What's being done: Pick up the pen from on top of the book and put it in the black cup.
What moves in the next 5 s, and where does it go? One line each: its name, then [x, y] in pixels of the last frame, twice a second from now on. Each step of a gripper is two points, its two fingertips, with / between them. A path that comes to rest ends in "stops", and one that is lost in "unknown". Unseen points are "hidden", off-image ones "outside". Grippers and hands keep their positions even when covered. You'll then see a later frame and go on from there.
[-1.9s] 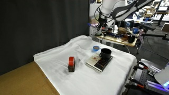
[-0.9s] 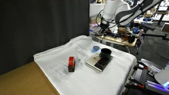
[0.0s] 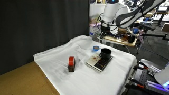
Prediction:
pen with blue cap: [96, 36] [99, 41] [101, 42] [105, 42] [109, 42] [111, 43] [113, 45] [115, 46] [117, 48] [118, 48] [118, 48]
gripper: [102, 37]/[101, 38] [104, 42]/[104, 43] [107, 44]/[107, 45] [108, 42]/[108, 43] [115, 42]/[114, 43] [119, 42]/[118, 43] [119, 44]/[119, 45] [122, 46]/[122, 47] [124, 46]/[123, 48] [126, 47]/[126, 48] [126, 47]/[126, 48]

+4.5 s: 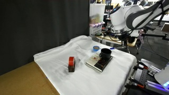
pen with blue cap: [118, 48] [118, 48] [117, 51] [116, 52] [115, 52] [115, 52] [115, 53] [114, 52] [111, 50] [109, 52] [109, 52]
gripper: [126, 47]/[126, 48] [126, 47]/[126, 48] [125, 49]/[125, 51] [121, 51]/[122, 52] [120, 49]/[120, 51] [122, 51]/[122, 52] [122, 52]/[122, 53] [120, 50]/[120, 51] [117, 49]/[117, 50] [116, 49]/[116, 52] [116, 49]/[116, 52]

